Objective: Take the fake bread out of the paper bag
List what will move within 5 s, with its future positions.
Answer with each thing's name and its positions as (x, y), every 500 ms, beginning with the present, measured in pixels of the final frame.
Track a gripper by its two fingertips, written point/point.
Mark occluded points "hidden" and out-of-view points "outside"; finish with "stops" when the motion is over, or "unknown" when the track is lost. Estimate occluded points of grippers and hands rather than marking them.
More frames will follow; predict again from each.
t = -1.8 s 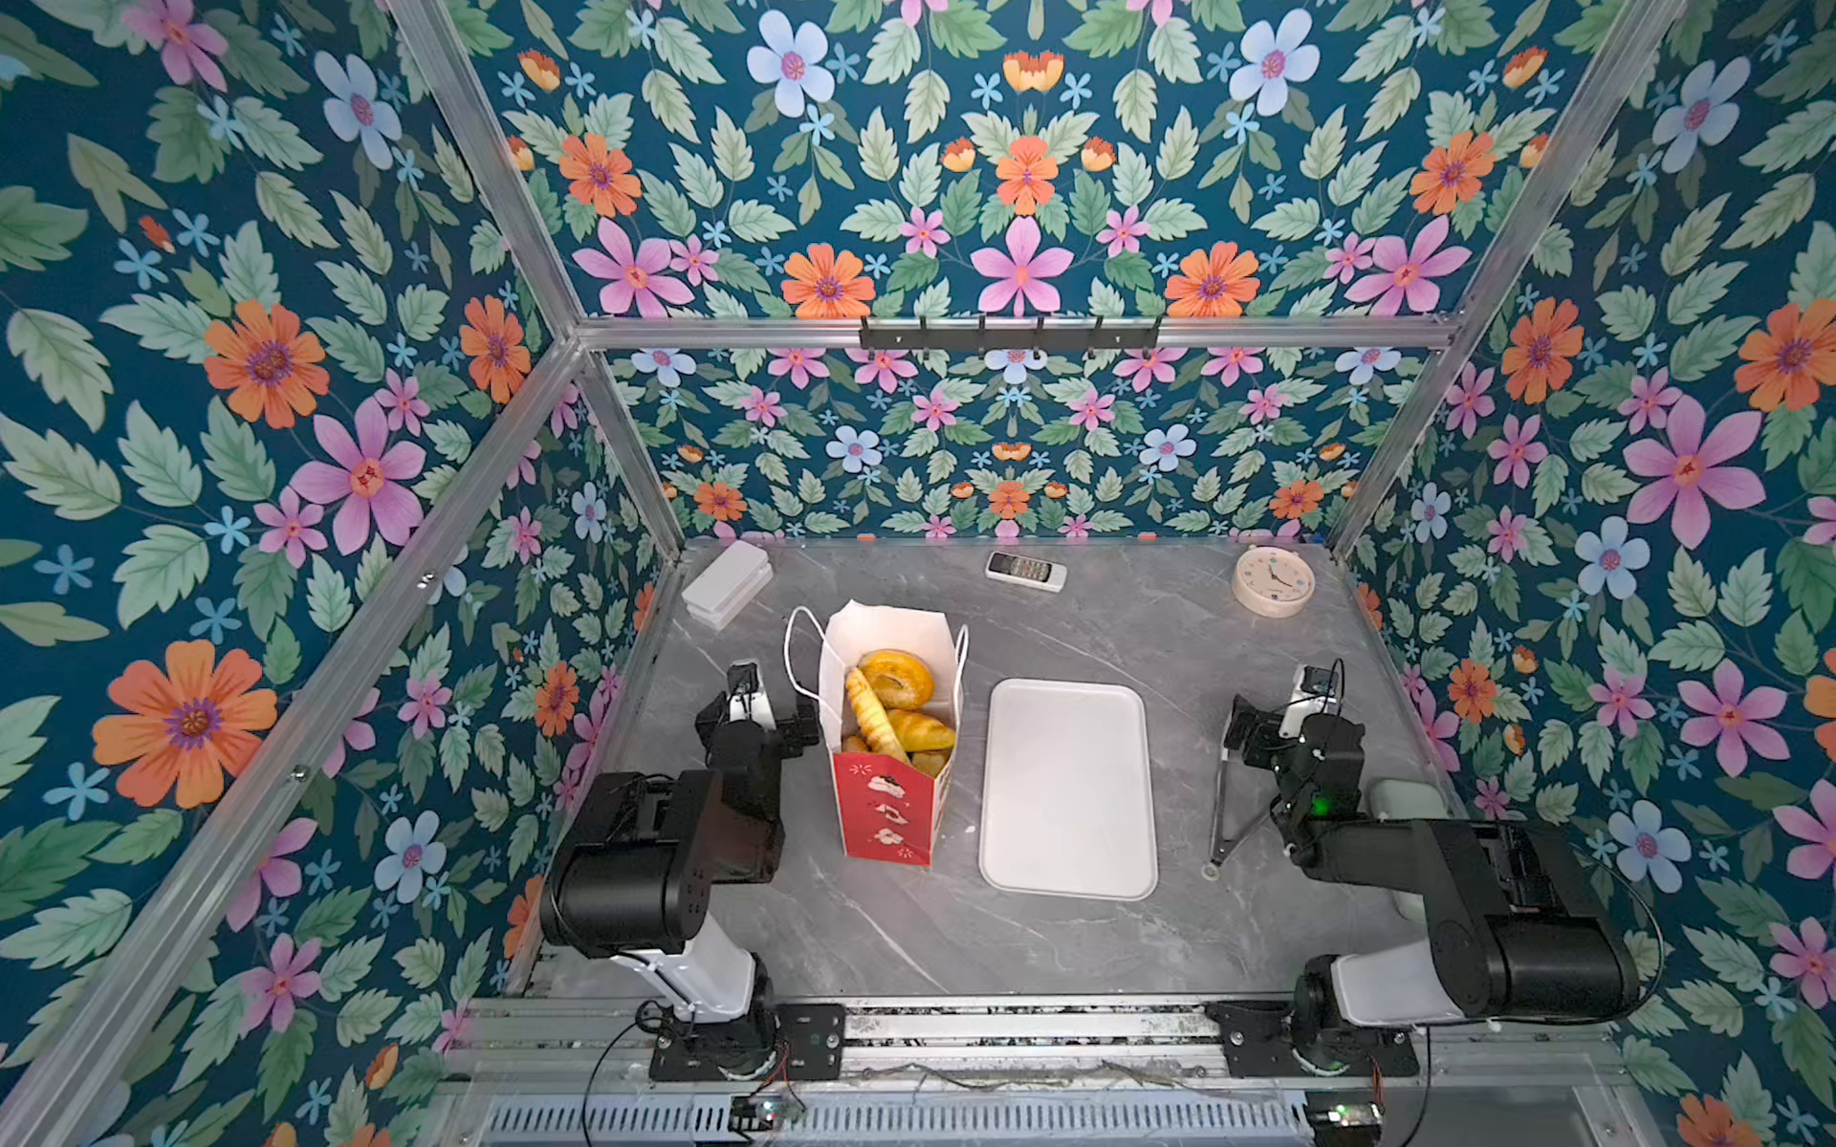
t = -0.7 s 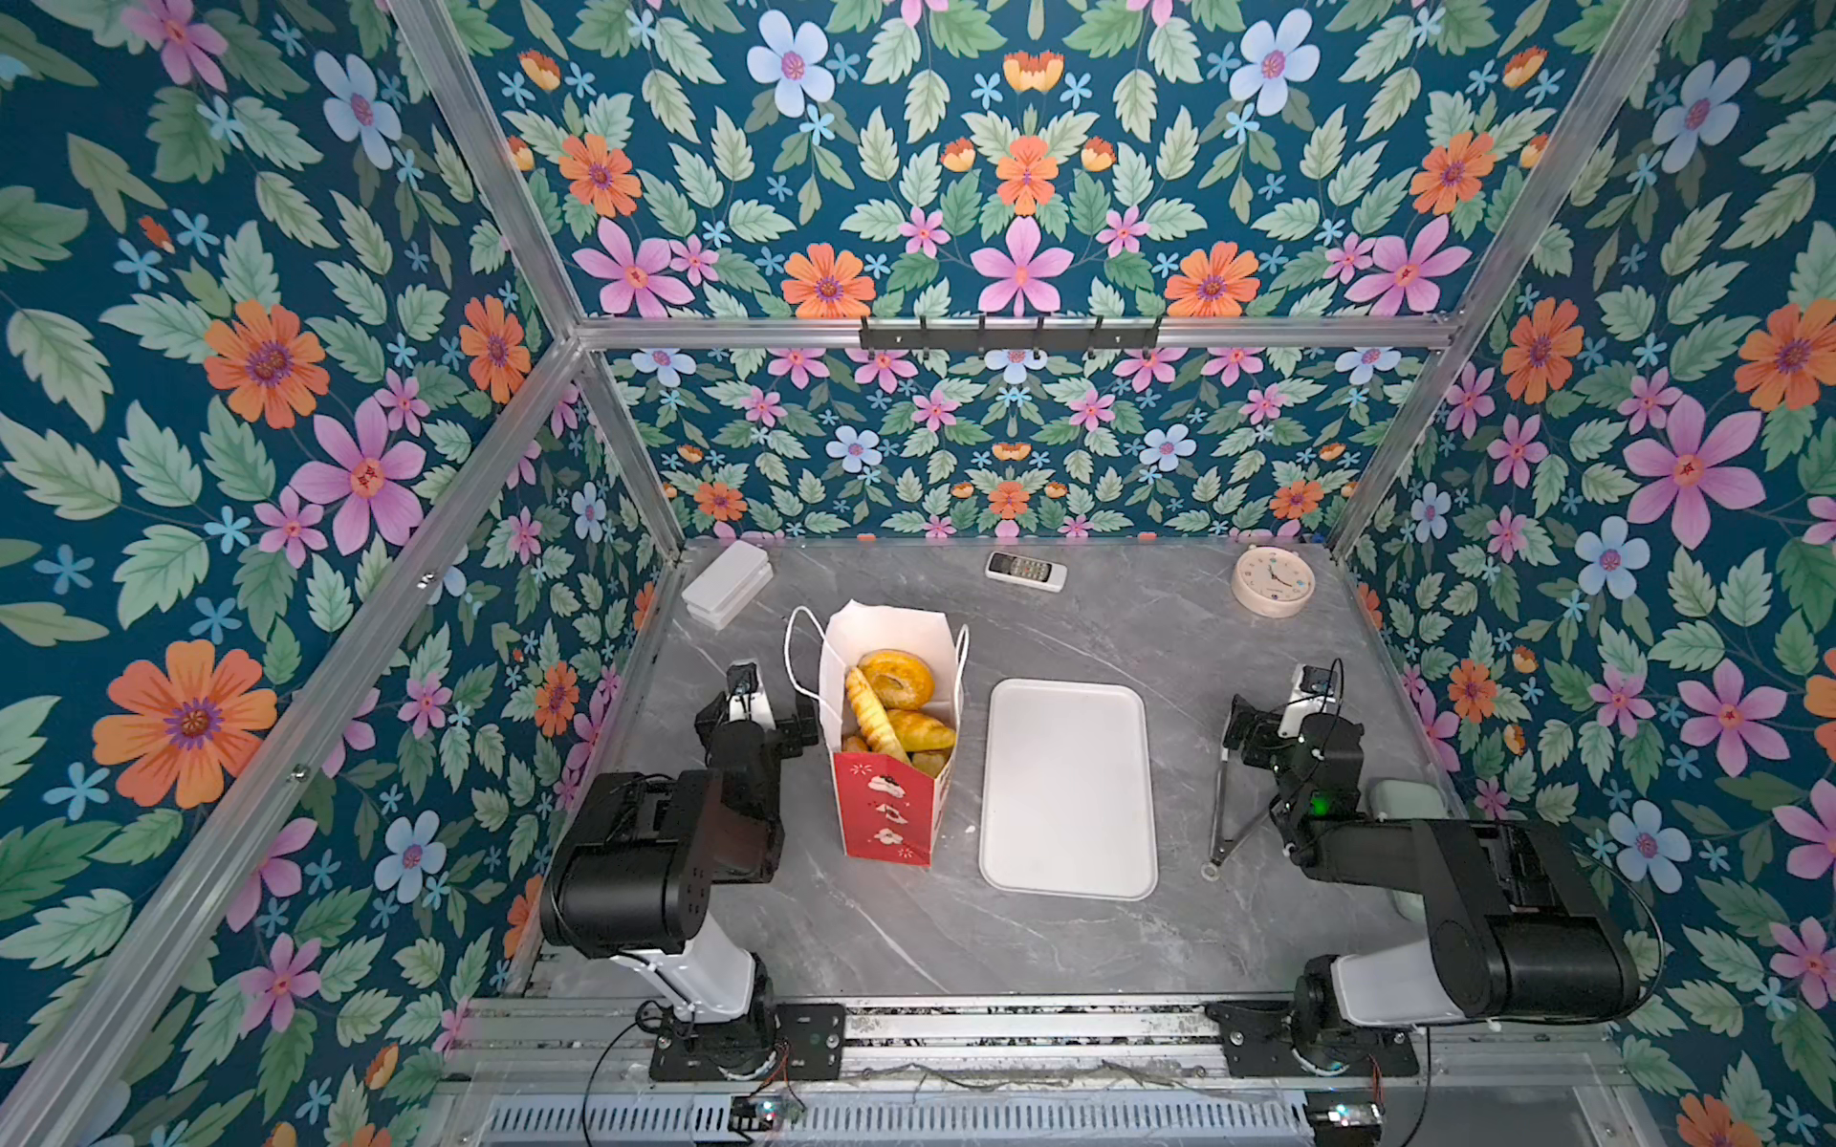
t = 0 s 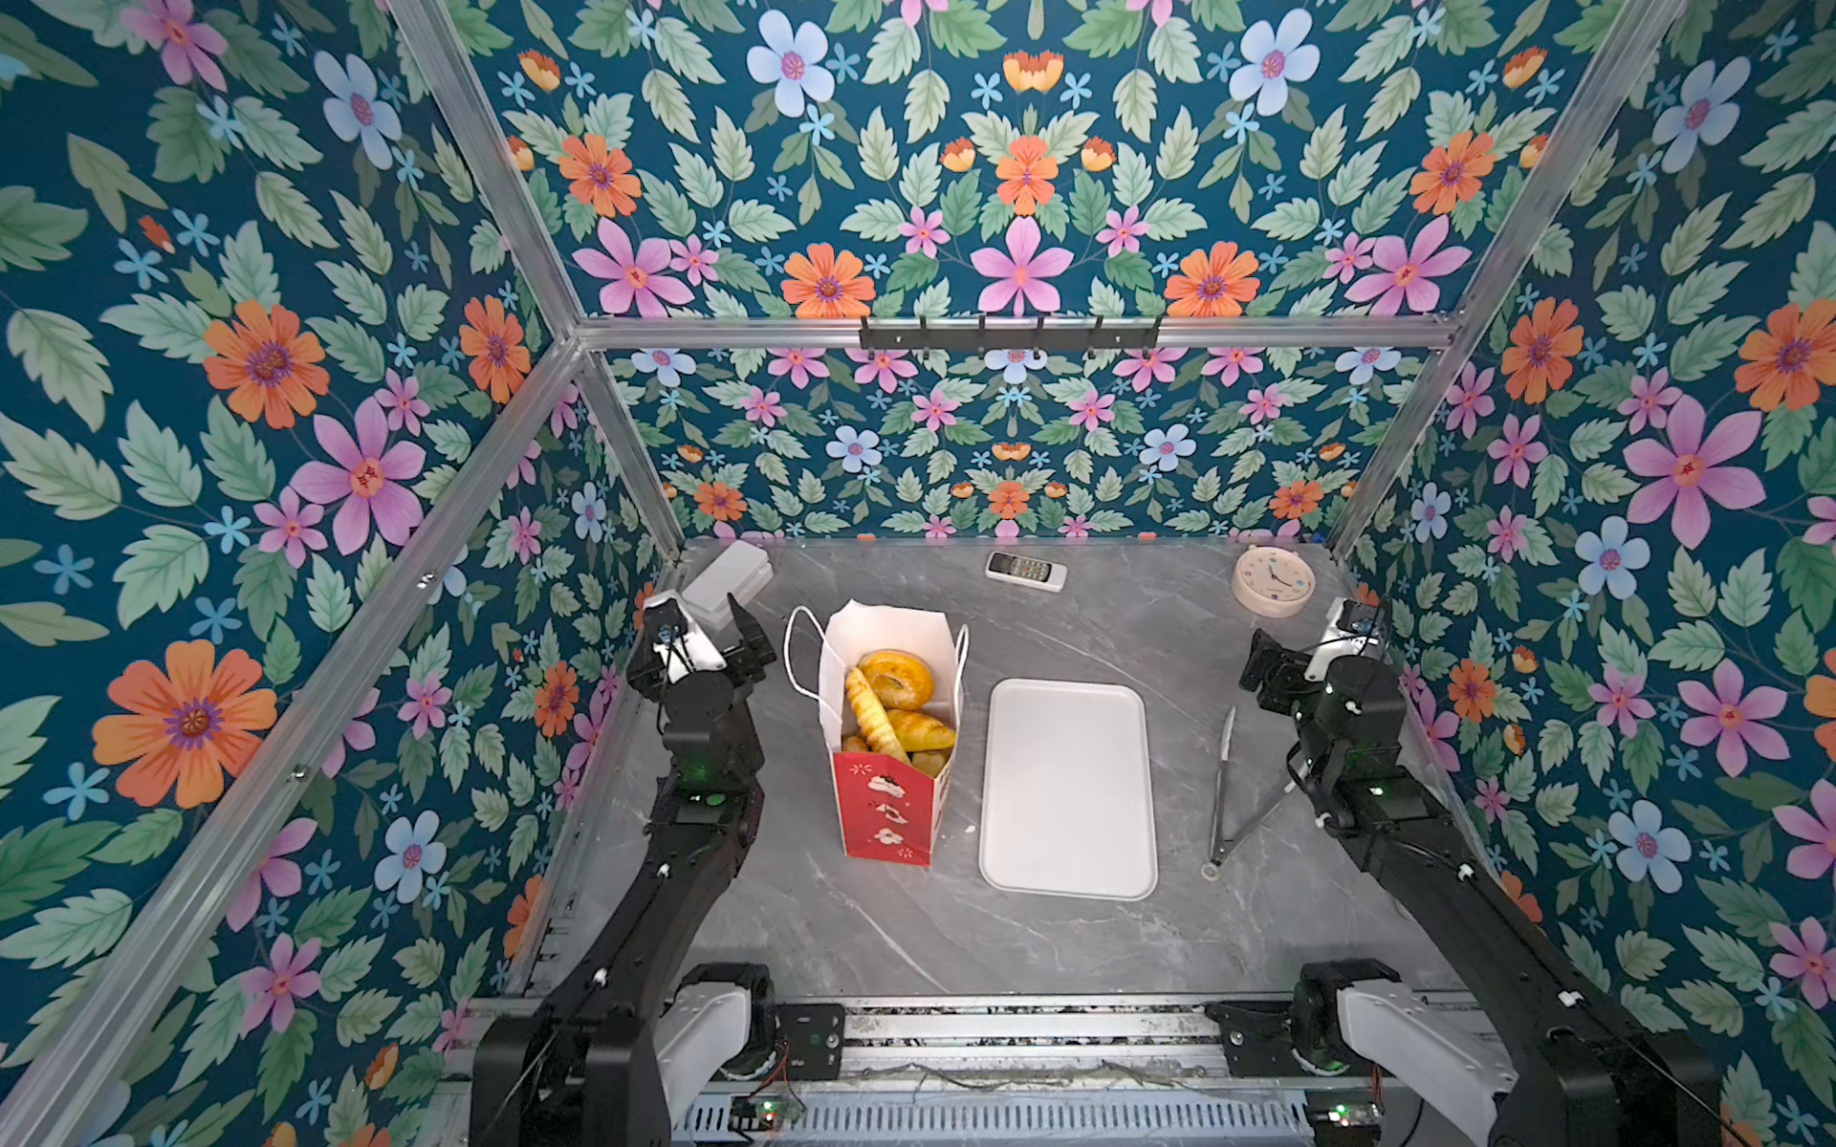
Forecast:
red and white paper bag: (889, 734) (889, 734) (889, 734) (893, 734) (879, 731) (856, 673) (866, 624) (923, 624) (935, 636) (934, 644) (937, 651)
long twisted bread: (872, 720) (872, 720) (872, 720) (874, 718) (859, 714) (840, 664) hidden hidden hidden hidden hidden
ring-shaped bread: (895, 680) (895, 680) (895, 680) (897, 680) (888, 680) (858, 621) (876, 590) hidden hidden hidden hidden
oval yellow bread: (918, 731) (918, 731) (918, 731) (920, 731) (908, 734) (874, 676) hidden hidden hidden hidden hidden
metal tongs with white tips: (1236, 794) (1236, 794) (1236, 794) (1236, 794) (1236, 794) (1236, 794) (1236, 794) (1236, 794) (1236, 794) (1217, 784) (1190, 771)
left gripper: (657, 599)/(734, 596) (734, 654)/(766, 631) (821, 671)/(849, 668) (829, 667)/(847, 668) (819, 660)/(831, 668) (814, 599)/(825, 608) (854, 554)/(863, 562) (933, 564)/(942, 572) (968, 594)/(977, 600) (976, 608)/(985, 614) (982, 616)/(990, 622)
right gripper: (1257, 637)/(1328, 648) (1185, 705)/(1251, 714) (1185, 705)/(1251, 714) (1185, 707)/(1251, 716) (1182, 706)/(1248, 714) (1186, 703)/(1252, 714) (1200, 722)/(1267, 738) (1211, 763)/(1284, 786) (1205, 789)/(1280, 819) (1186, 786)/(1250, 807) (1165, 776)/(1214, 782)

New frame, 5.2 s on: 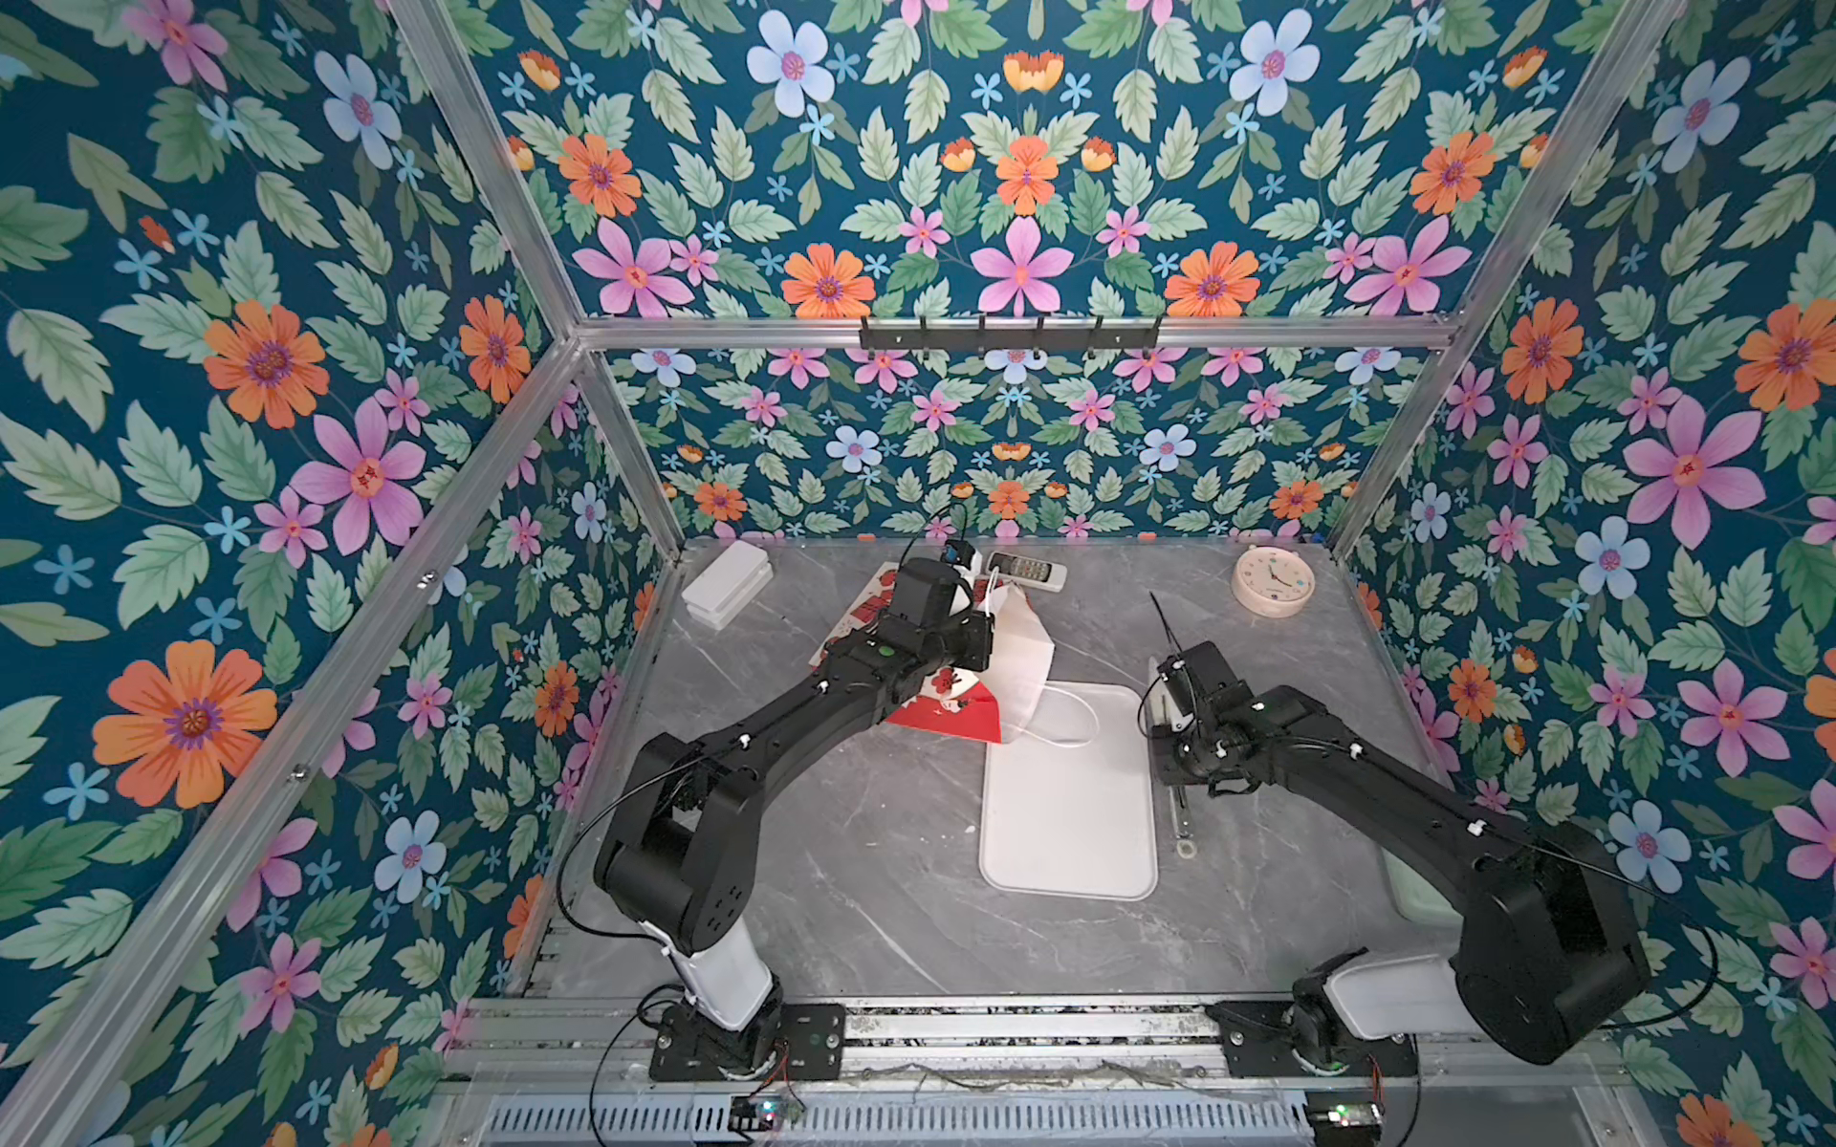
red and white paper bag: (938, 654) (931, 656) (927, 659) (925, 664) (921, 666) (918, 668) stops
metal tongs with white tips: (1179, 766) (1179, 775) (1175, 759) (1138, 757) (1103, 773) (1076, 786) (1076, 786) (1076, 783) (1076, 785) (1038, 774) (1027, 740)
left gripper: (984, 619)/(993, 625) (977, 627)/(985, 632) (973, 633)/(982, 638) (971, 636)/(979, 642) (967, 641)/(975, 647) (964, 645)/(973, 651) (966, 645)/(975, 651) (967, 645)/(975, 651) (967, 648)/(975, 654) stops
right gripper: (1156, 771)/(1199, 771) (1156, 781)/(1199, 776) (1154, 762)/(1195, 759) (1120, 767)/(1158, 756) (1091, 785)/(1123, 771) (1067, 800)/(1095, 782) (1065, 798)/(1093, 780) (1064, 797)/(1093, 780) (1067, 800)/(1096, 783) (1027, 789)/(1056, 771) (1010, 751)/(1041, 737)

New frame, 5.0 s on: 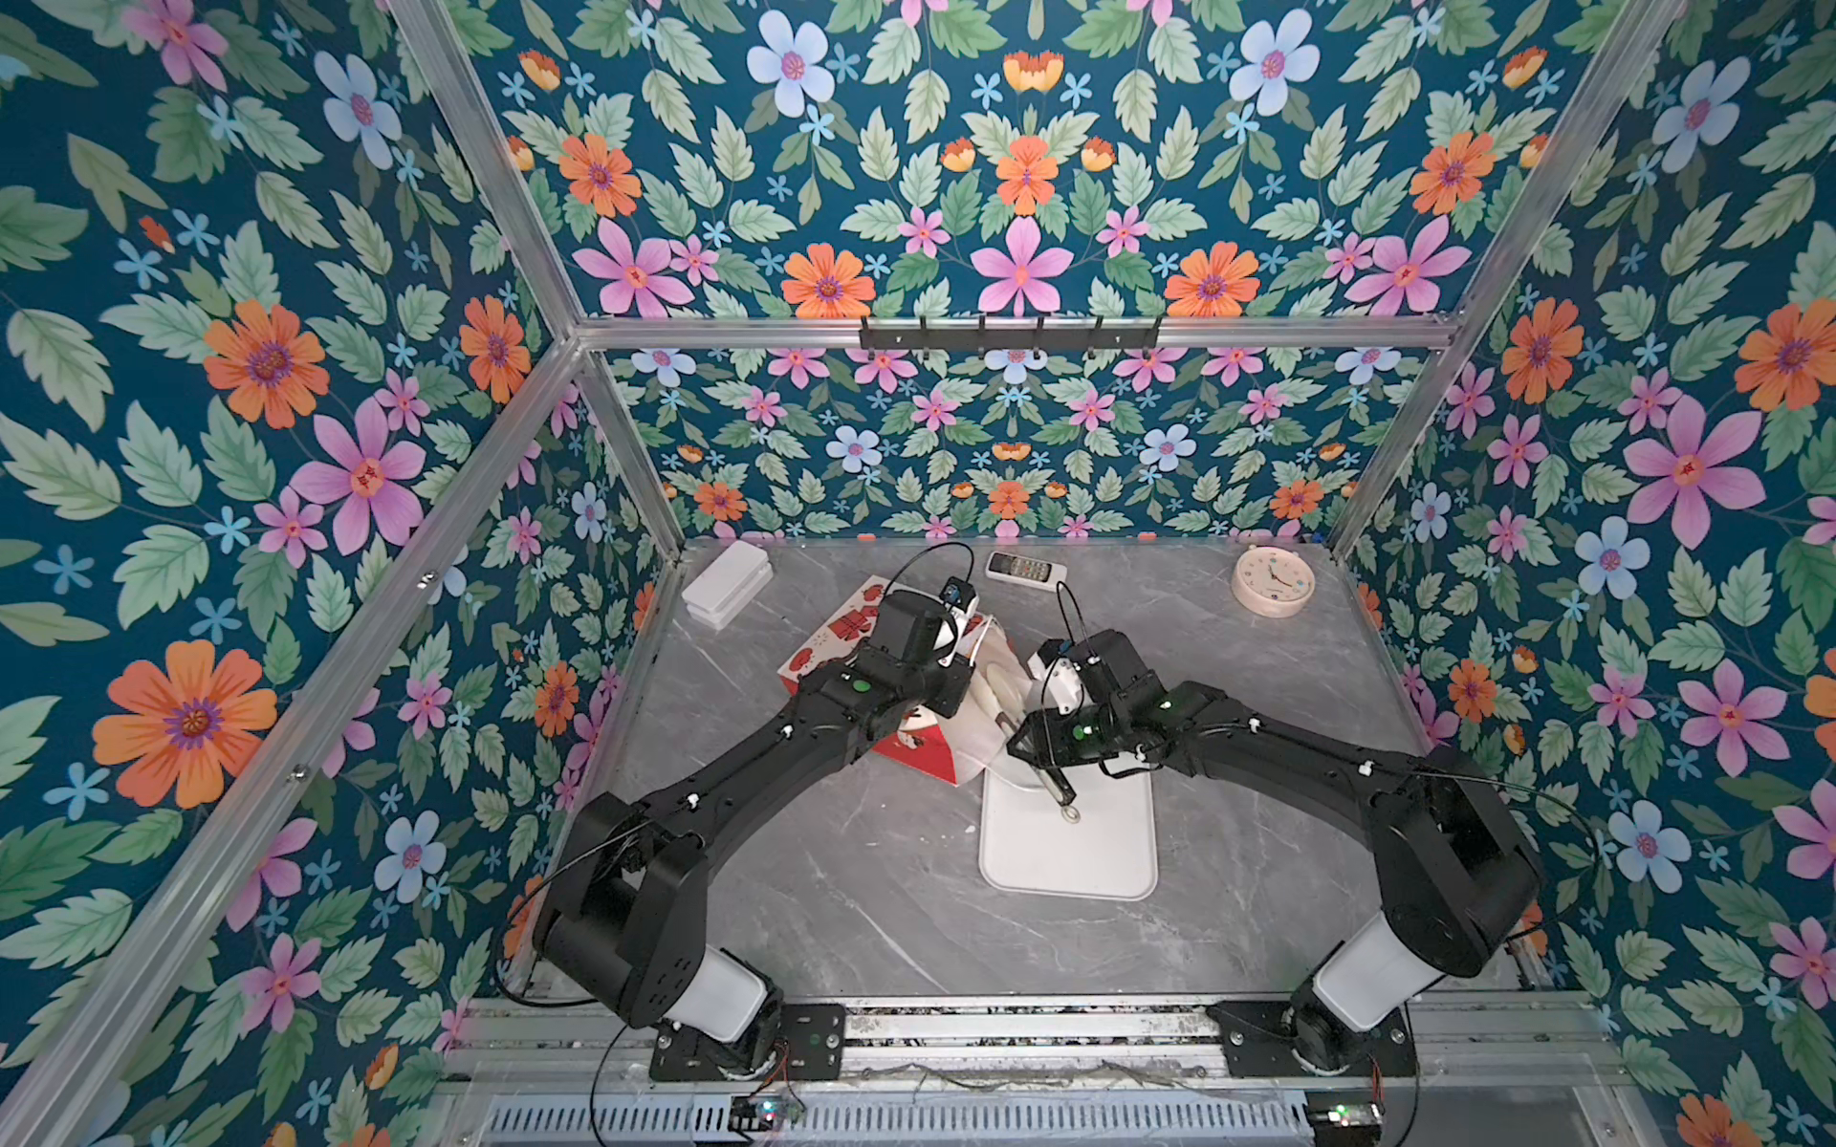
long twisted bread: hidden hidden hidden hidden hidden hidden (993, 685) (1029, 715) (1074, 753) (1109, 780) (1106, 777)
metal tongs with white tips: (1027, 740) (1013, 737) (1007, 734) (1009, 733) (1005, 730) (1014, 736) (1046, 753) (1092, 774) (1140, 796) (1176, 807) (1166, 793)
right gripper: (1010, 751)/(1041, 737) (993, 751)/(1024, 734) (984, 746)/(1019, 731) (985, 746)/(1019, 730) (980, 742)/(1014, 727) (993, 746)/(1026, 731) (1031, 760)/(1058, 743) (1076, 779)/(1101, 761) (1124, 799)/(1148, 780) (1157, 811)/(1180, 791) (1150, 798)/(1172, 776)

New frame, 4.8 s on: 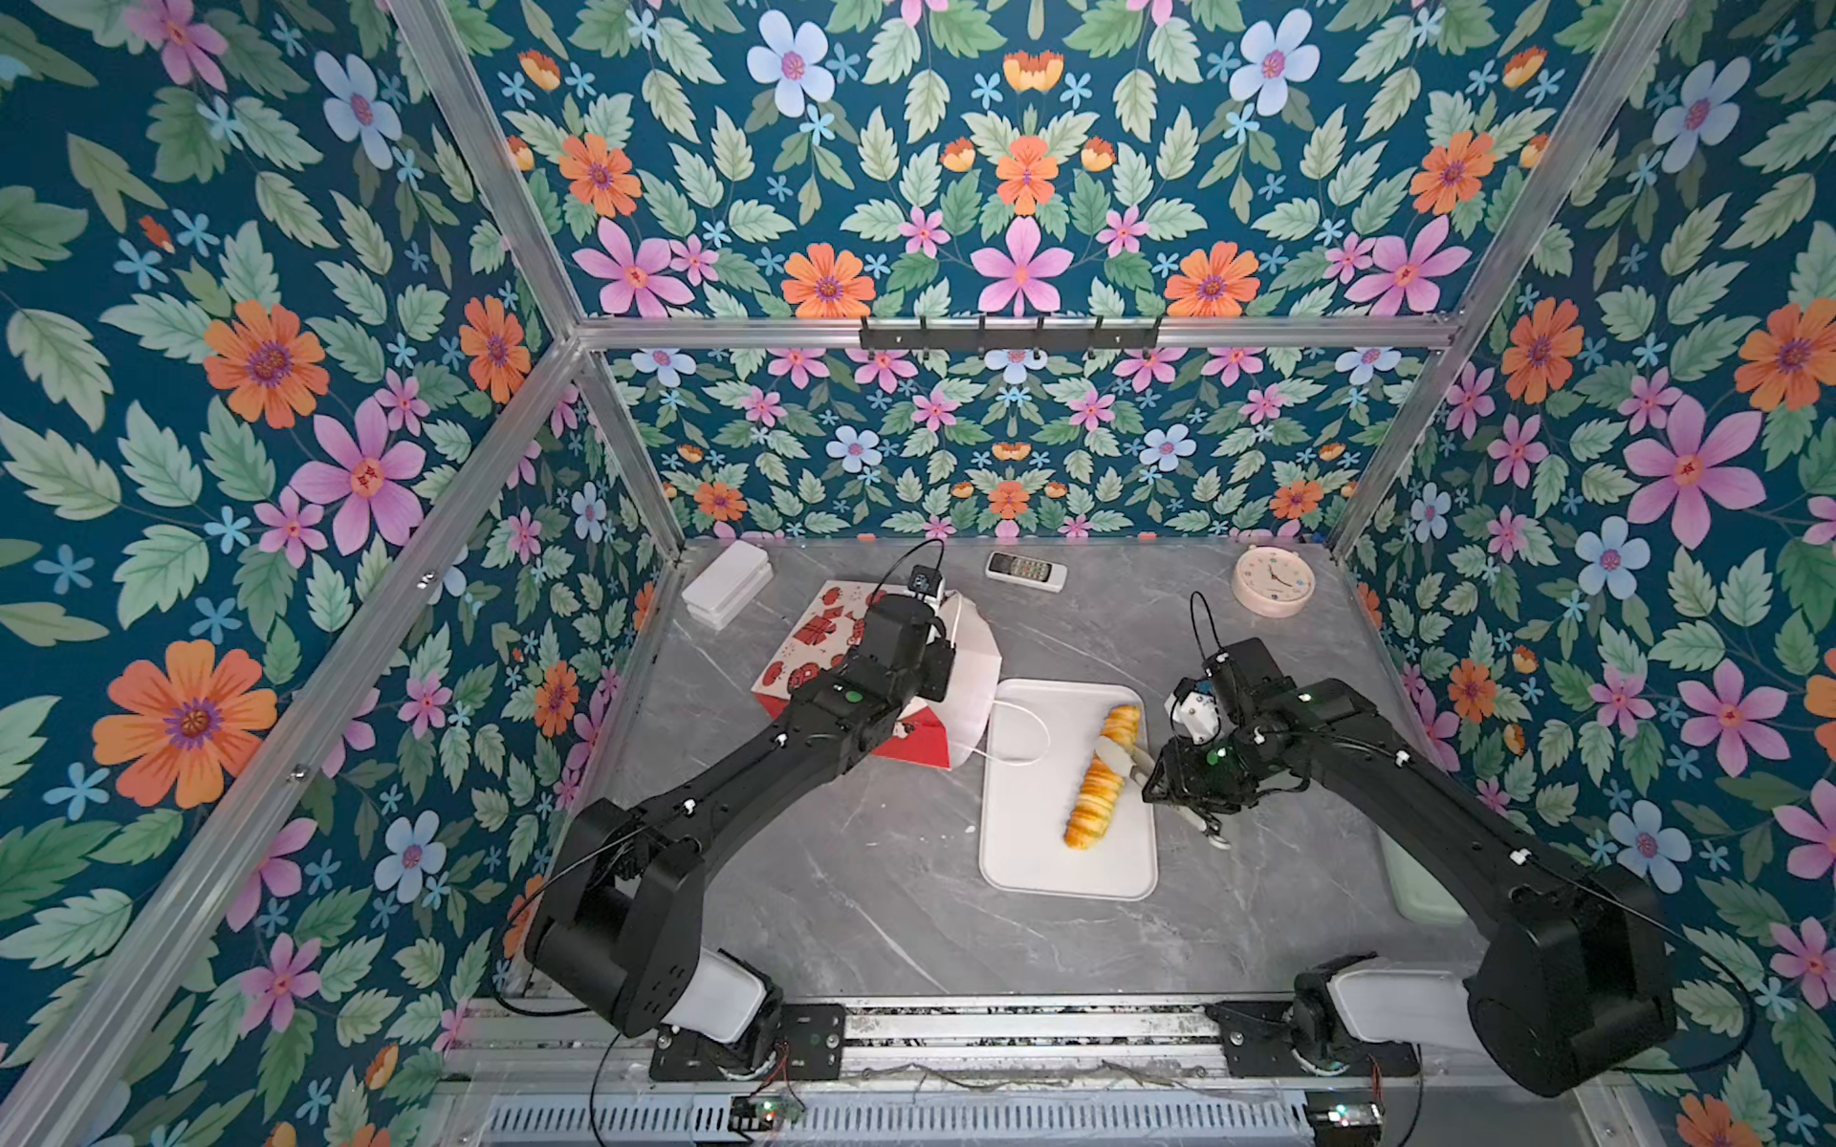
metal tongs with white tips: (1162, 791) (1175, 795) (1185, 797) (1187, 801) (1169, 780) (1158, 775) (1147, 810) (1110, 787) (1050, 739) (1017, 729) (1009, 726)
right gripper: (1145, 797)/(1168, 774) (1160, 800)/(1181, 779) (1170, 803)/(1190, 783) (1169, 807)/(1192, 787) (1152, 786)/(1175, 764) (1137, 783)/(1164, 758) (1127, 816)/(1156, 794) (1096, 796)/(1123, 776) (1039, 750)/(1063, 730) (1004, 737)/(1029, 718) (995, 735)/(1021, 716)

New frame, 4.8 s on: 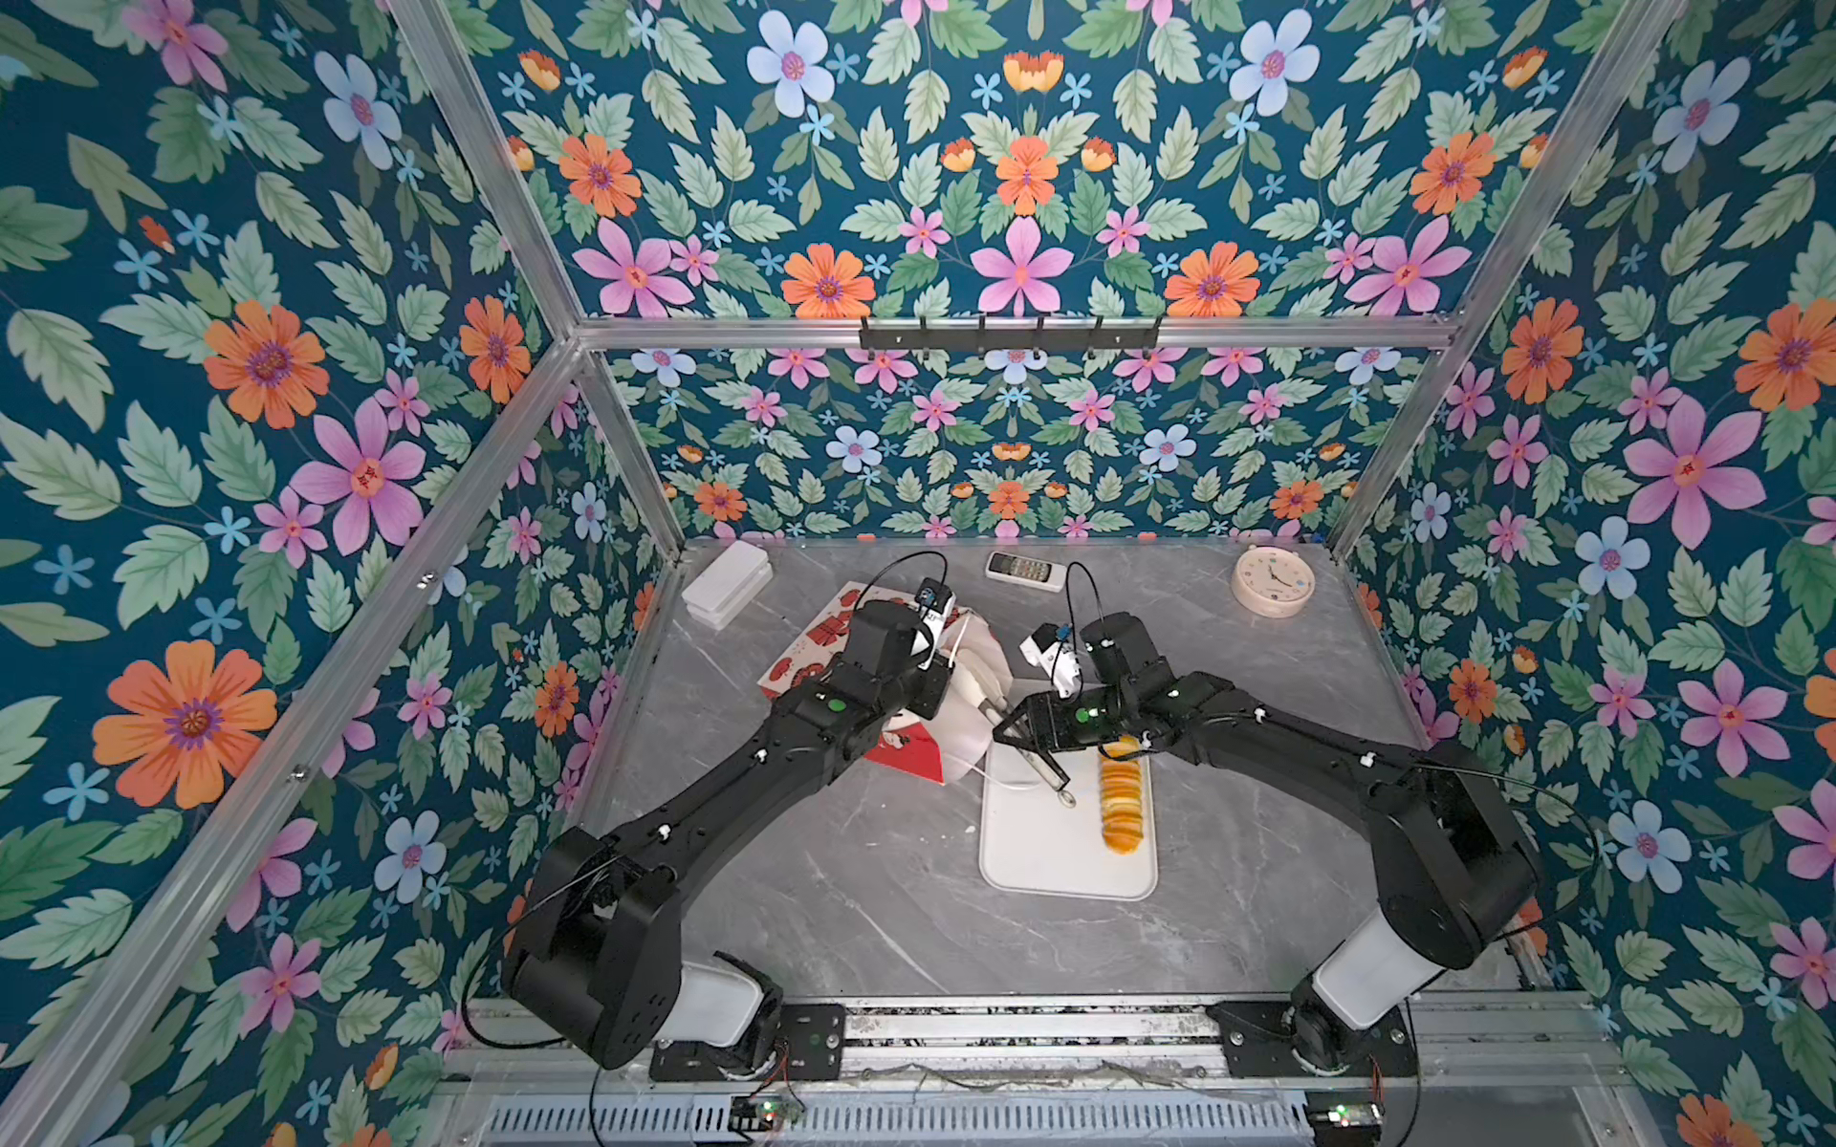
red and white paper bag: (892, 680) (895, 680) (897, 680) (899, 677) (902, 674) (902, 670) (886, 670) (866, 676) stops
ring-shaped bread: hidden hidden hidden hidden hidden (988, 685) (1061, 706) (1087, 711) (1065, 717) (1053, 731) (1024, 743)
metal tongs with white tips: (1010, 731) (1009, 720) (1007, 710) (1013, 710) (1024, 719) (1053, 737) (1133, 770) (1149, 768) (1125, 773) (1110, 783) (1090, 783)
left gripper: (941, 665)/(950, 671) (945, 664)/(953, 670) (948, 663)/(957, 669) (951, 660)/(960, 666) (953, 657)/(962, 662) (954, 652)/(962, 658) (939, 649)/(948, 655) (918, 653)/(927, 659) (909, 657)/(917, 662) stops
right gripper: (995, 737)/(1021, 720) (994, 732)/(1021, 713) (993, 727)/(1021, 705) (1001, 731)/(1029, 708) (1016, 739)/(1042, 718) (1046, 754)/(1071, 735) (1121, 782)/(1146, 764) (1134, 786)/(1165, 766) (1105, 790)/(1140, 769) (1093, 800)/(1127, 777) (1079, 797)/(1113, 774)

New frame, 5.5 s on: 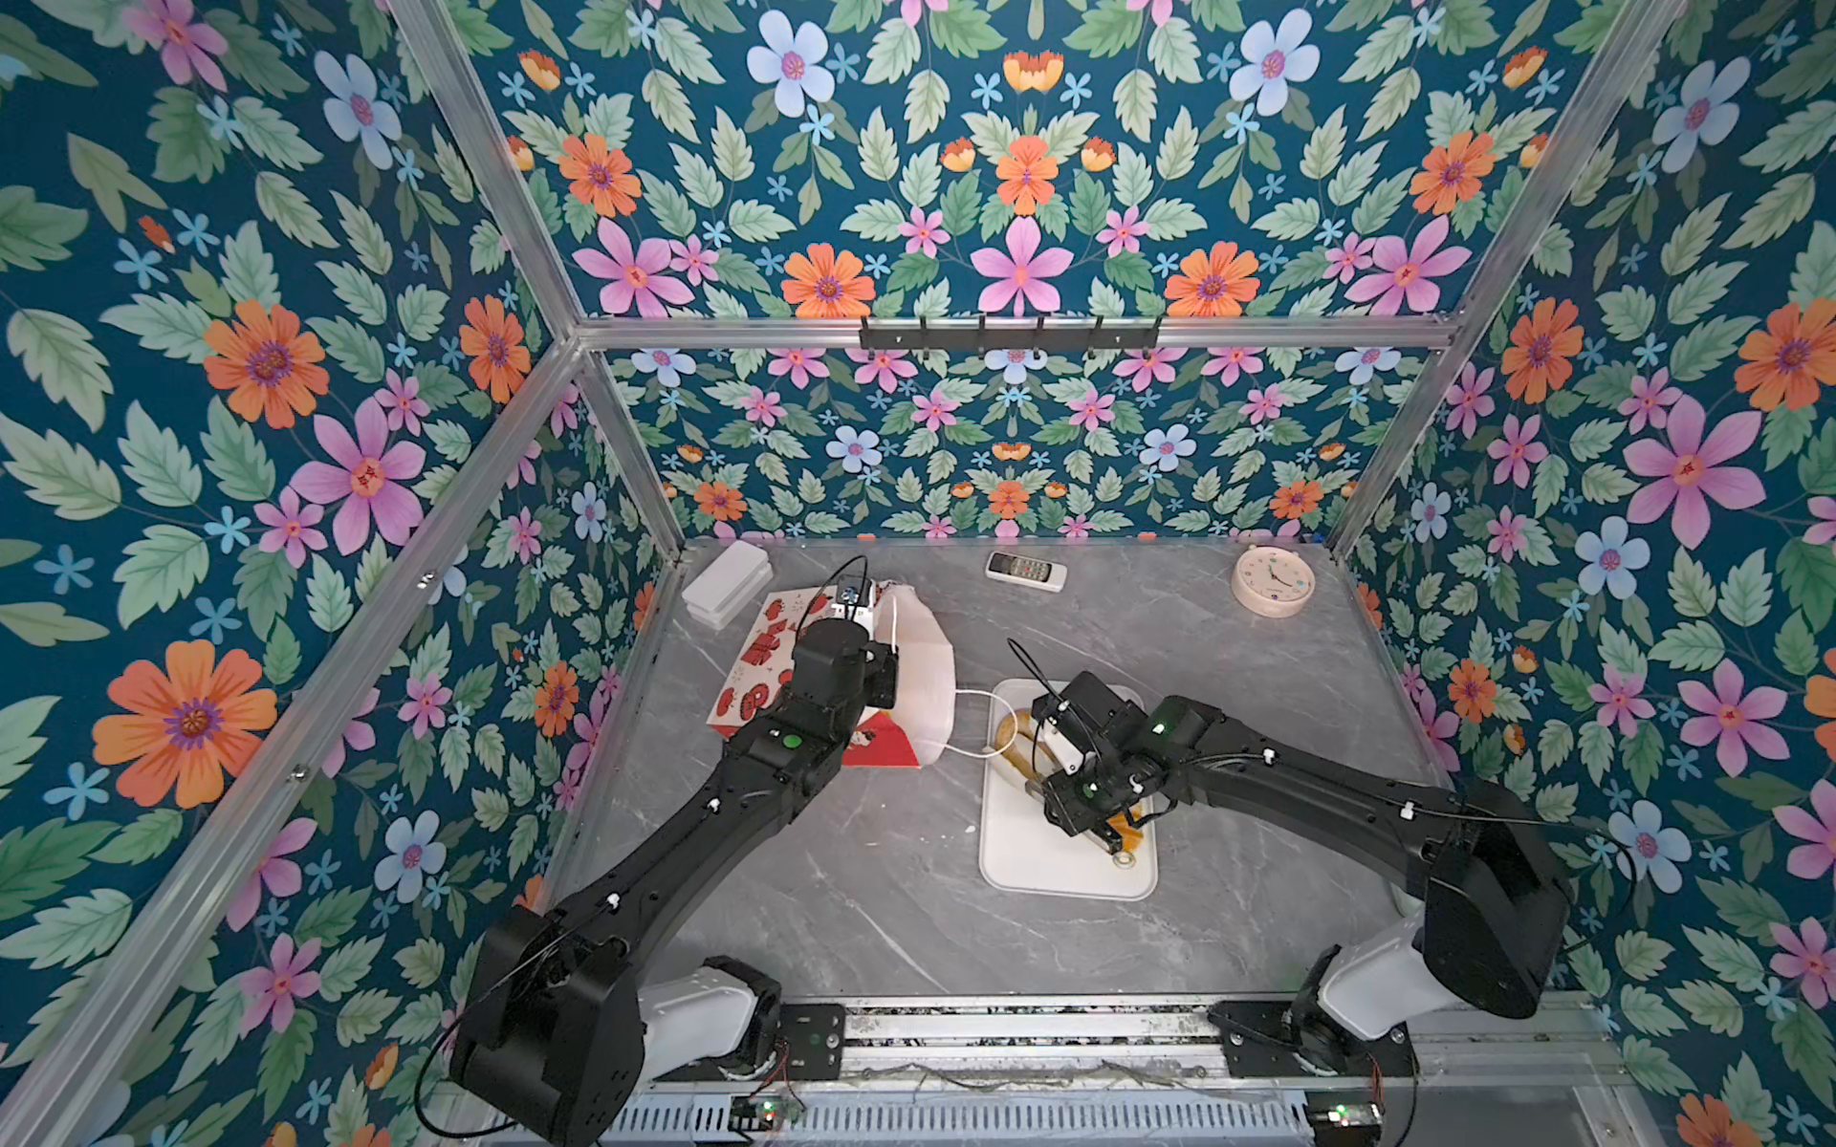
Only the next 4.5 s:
red and white paper bag: (838, 674) (833, 671) (835, 671) (841, 674) (855, 674) (876, 674) stops
ring-shaped bread: (1021, 743) (1031, 733) (1038, 731) (1059, 731) (1064, 734) (1064, 734) hidden hidden hidden hidden
metal tongs with white tips: (1070, 794) (1075, 786) (1073, 777) (1087, 789) (1105, 774) (1044, 767) (1006, 750) stops
left gripper: (886, 654)/(895, 660) (885, 650)/(893, 656) (886, 648)/(895, 654) (892, 648)/(901, 654) (909, 648)/(918, 654) (927, 657)/(935, 663) stops
right gripper: (1053, 809)/(1087, 786) (1057, 800)/(1091, 779) (1059, 791)/(1093, 771) (1070, 803)/(1105, 783) (1090, 786)/(1125, 766) (1027, 783)/(1059, 762) (987, 768)/(1020, 748) stops

